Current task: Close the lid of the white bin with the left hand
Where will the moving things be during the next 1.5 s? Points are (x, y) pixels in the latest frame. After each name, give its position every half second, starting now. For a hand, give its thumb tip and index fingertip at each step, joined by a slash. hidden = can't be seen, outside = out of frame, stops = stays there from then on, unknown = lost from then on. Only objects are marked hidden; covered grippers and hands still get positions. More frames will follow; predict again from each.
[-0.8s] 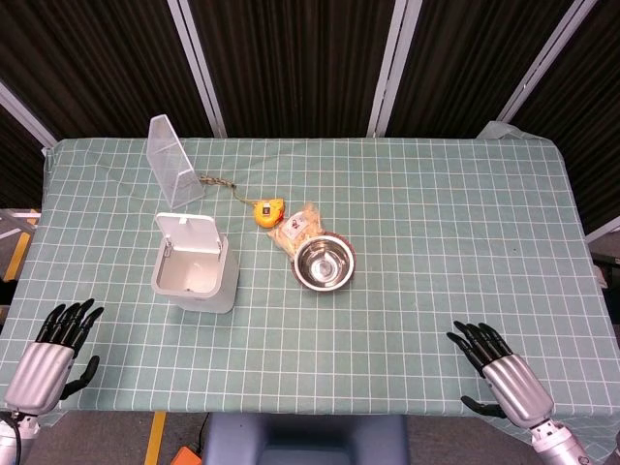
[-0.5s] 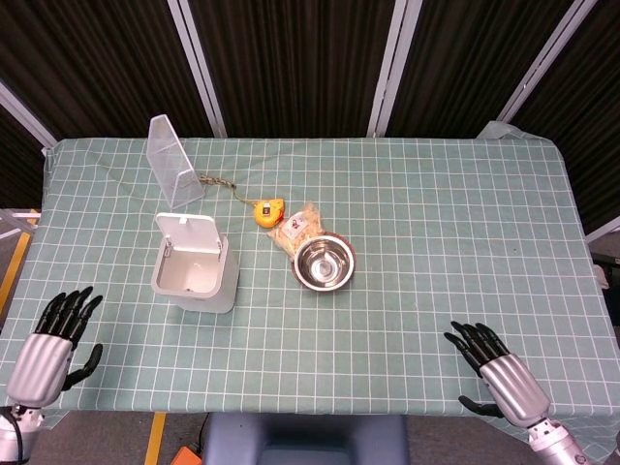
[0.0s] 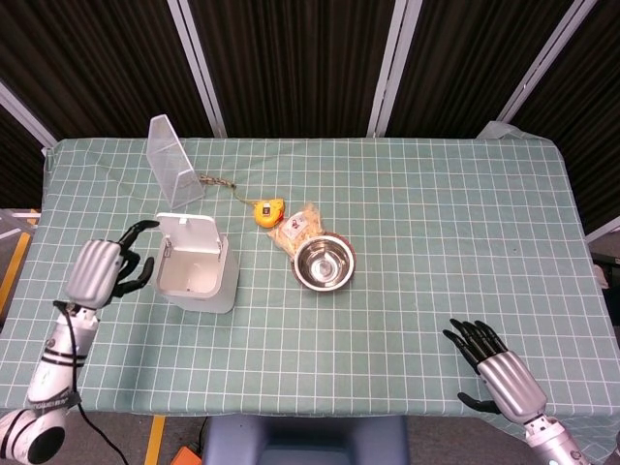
white bin lid: (189, 233) (189, 233) (190, 253) (191, 264)
left robot hand: (151, 259)/(158, 224) (190, 243)/(201, 213) (181, 279)/(195, 254) (174, 309)/(191, 282)

